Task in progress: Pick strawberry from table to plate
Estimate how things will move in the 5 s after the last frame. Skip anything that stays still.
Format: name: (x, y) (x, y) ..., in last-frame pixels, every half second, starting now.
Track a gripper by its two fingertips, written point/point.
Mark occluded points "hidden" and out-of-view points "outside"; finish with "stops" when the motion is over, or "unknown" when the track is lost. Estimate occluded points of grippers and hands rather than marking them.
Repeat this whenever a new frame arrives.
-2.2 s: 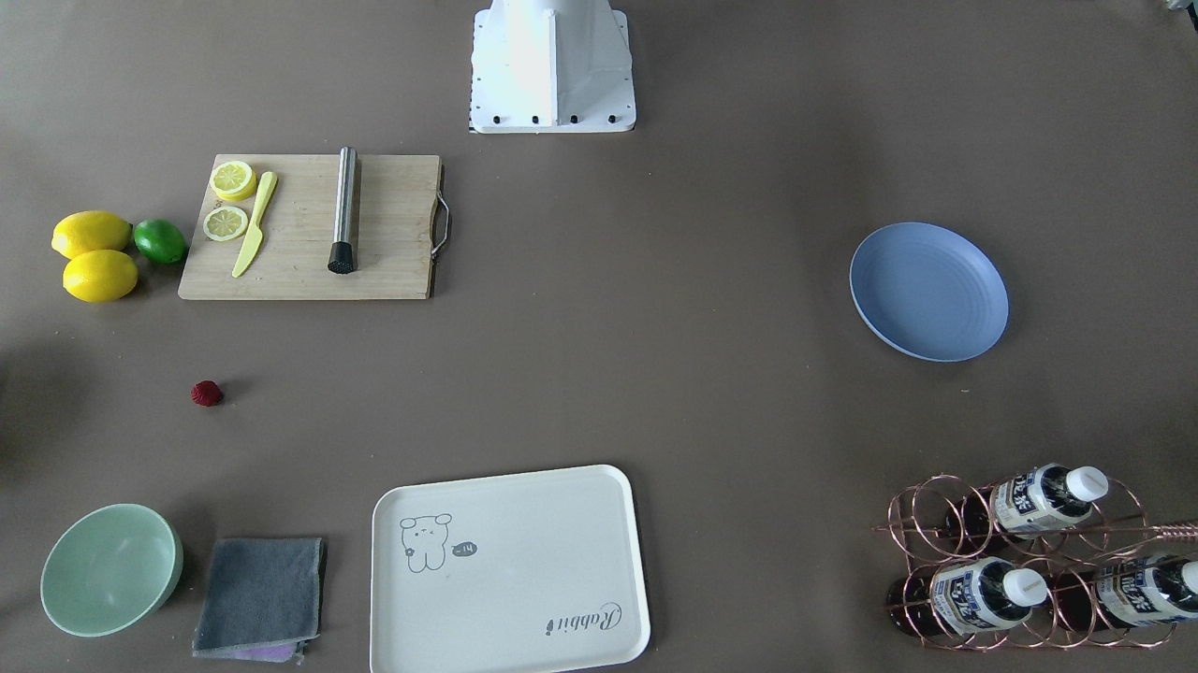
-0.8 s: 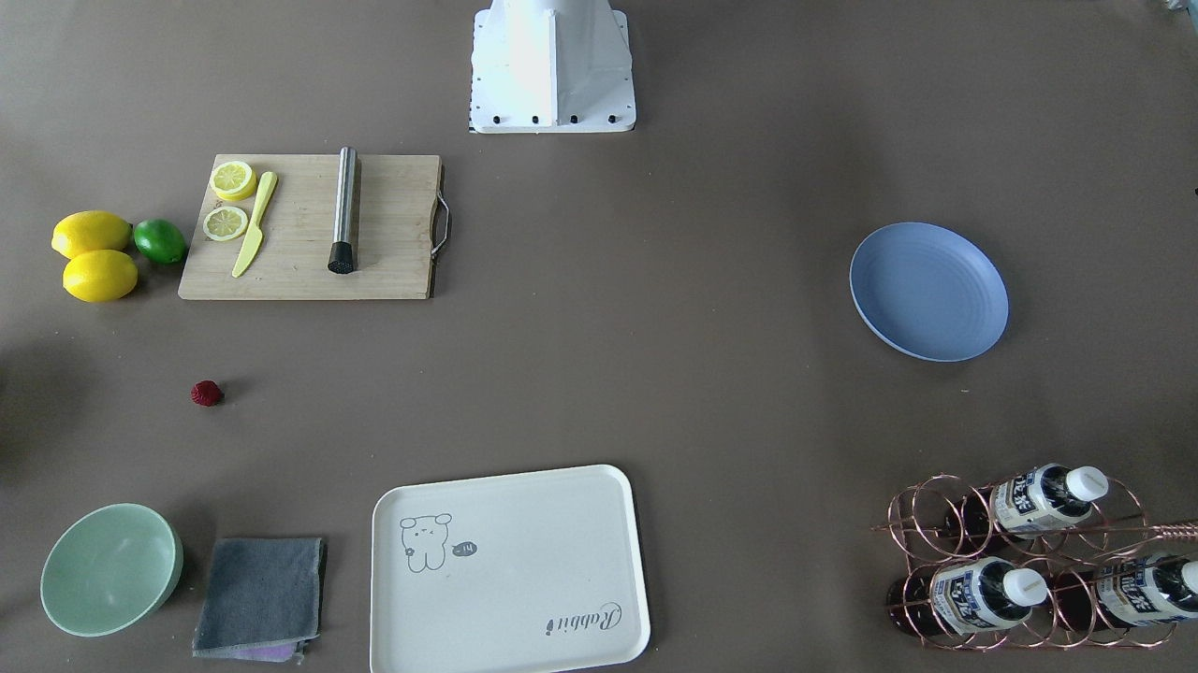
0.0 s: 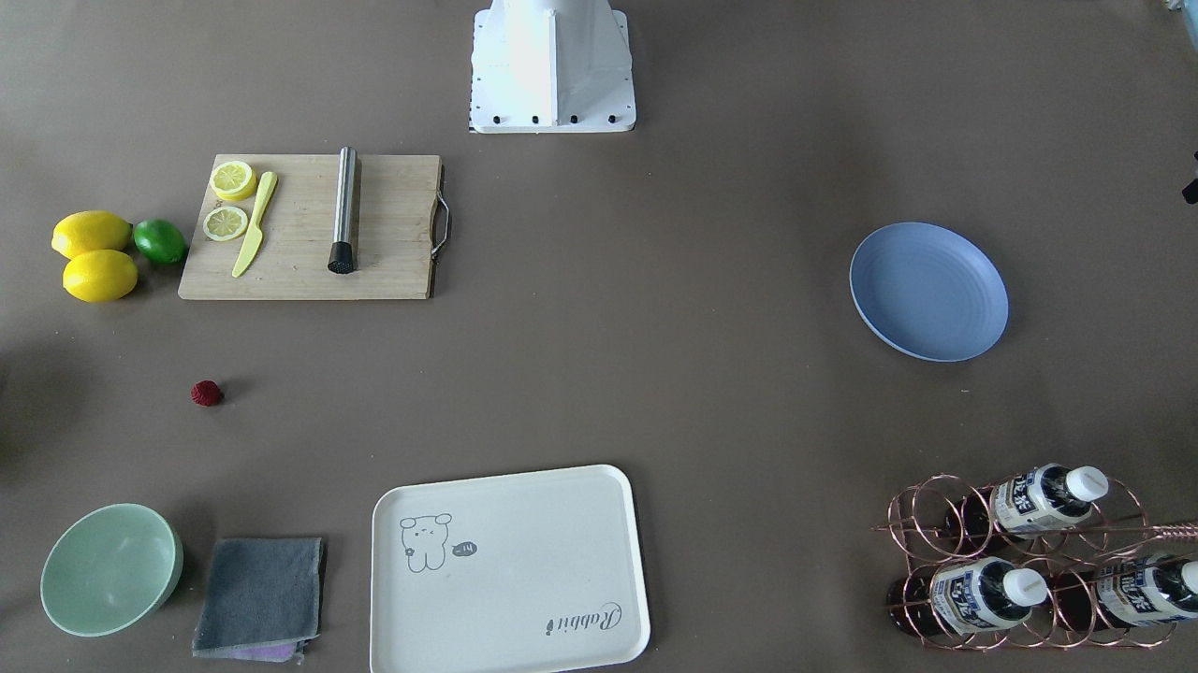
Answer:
blue plate: (928, 292) (928, 292) (928, 292) (928, 292) (928, 292) (928, 292) (928, 292) (922, 289) (916, 286) (865, 287) (745, 295)
robot's left gripper: outside/(1190, 199) outside/(1157, 191) outside/(1152, 186) outside/(1150, 195) (1158, 237)/(1097, 229) (1071, 286)/(1014, 278) (1041, 309)/(993, 302) (1029, 305)/(987, 298) (999, 300)/(967, 294) (967, 290)/(961, 288) (879, 303)/(876, 302)

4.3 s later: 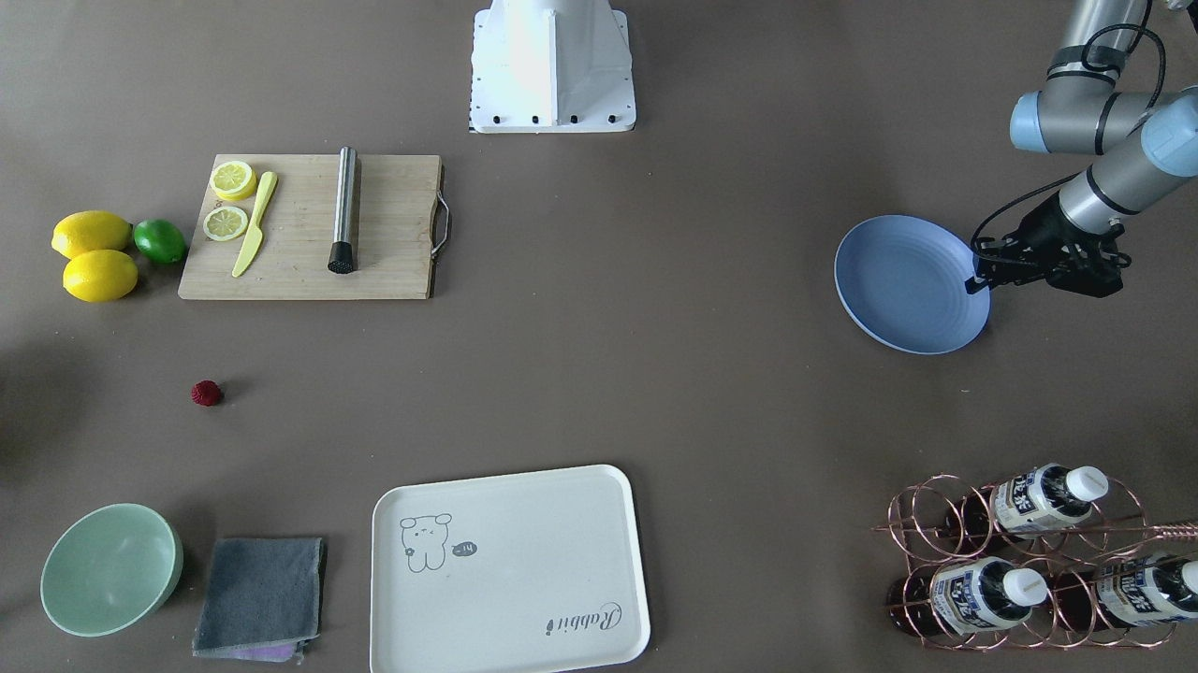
blue plate: (912, 284) (792, 292) (672, 299) (592, 305) (553, 308) stops
robot's left gripper: (977, 291)/(966, 289) (930, 300)/(927, 299) (772, 296)/(769, 296) (638, 292)/(635, 292) (623, 299)/(620, 299) (640, 302)/(606, 299) (667, 308)/(616, 306) (702, 324)/(651, 325) (755, 332)/(704, 332) (769, 322)/(717, 321) (771, 323)/(720, 323)
robot's right gripper: outside outside outside outside outside outside (34, 302)/outside (155, 345)/(81, 360) (213, 380)/(139, 393) (231, 376)/(164, 389) (240, 377)/(178, 389)

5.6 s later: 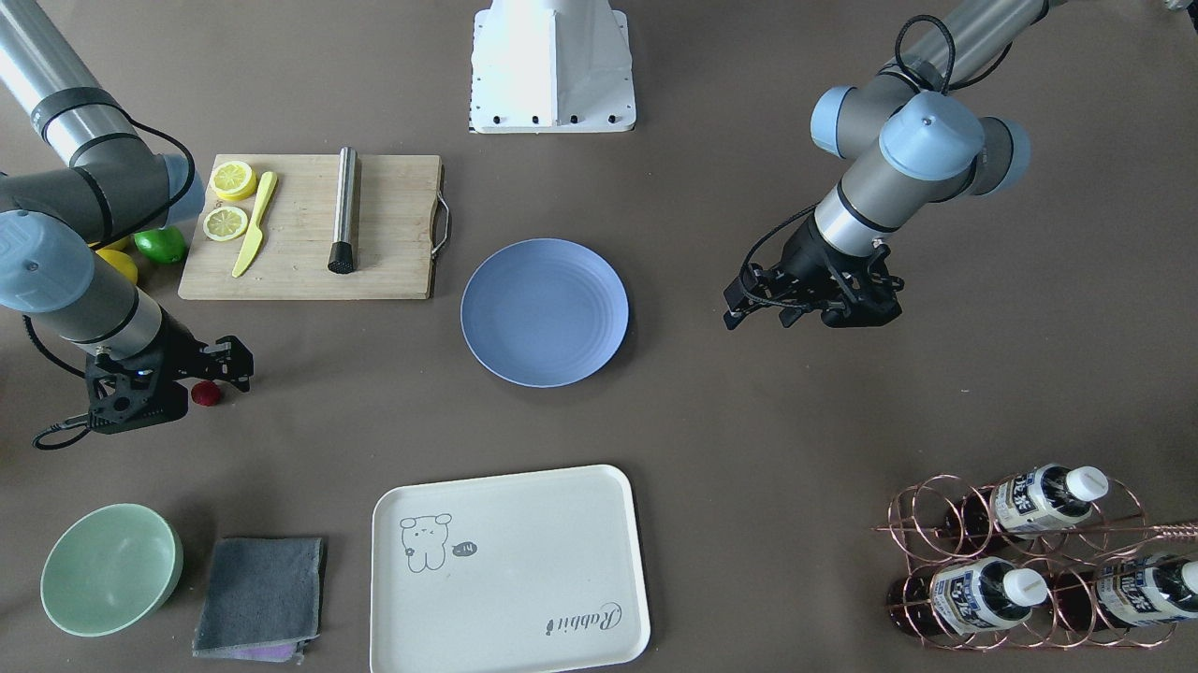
red strawberry: (206, 393) (206, 393) (246, 377) (291, 360) (337, 343) (398, 320) (462, 296) (523, 274) (528, 293) (533, 310) (533, 310)
robot's left gripper: (780, 323)/(729, 324) (783, 324)/(731, 326) (791, 324)/(739, 326) (798, 318)/(746, 320) (904, 284)/(853, 282) (1059, 282)/(1004, 275) (1099, 282)/(1044, 273) stops
robot's right gripper: (246, 385)/(191, 397) (234, 388)/(188, 398) (219, 396)/(194, 402) (224, 396)/(200, 401) (330, 349)/(306, 353) (479, 286)/(457, 288) (533, 256)/(512, 257) (535, 277)/(514, 278) (547, 308)/(526, 309) (554, 311)/(519, 312) (540, 321)/(473, 321)

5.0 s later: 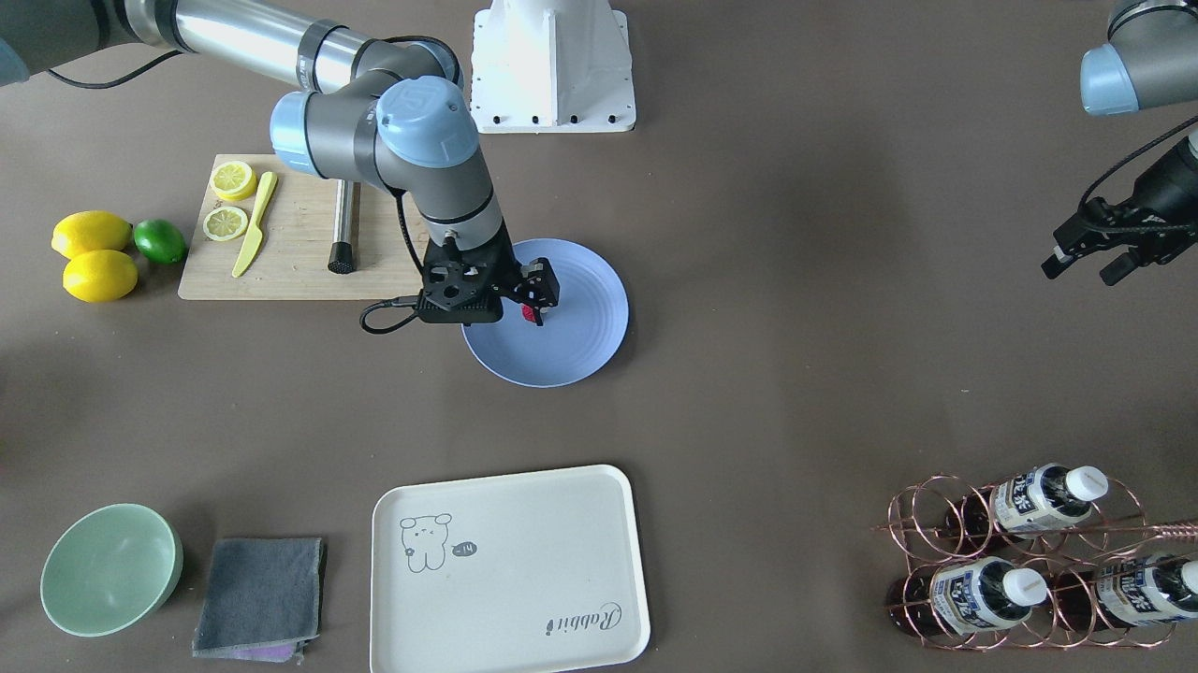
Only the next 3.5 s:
robot's left gripper: (1104, 280)/(1048, 273) (1185, 275)/(1122, 269) outside outside outside outside outside outside
robot's right gripper: (540, 321)/(473, 321) (306, 359)/(218, 369) outside outside outside outside outside outside

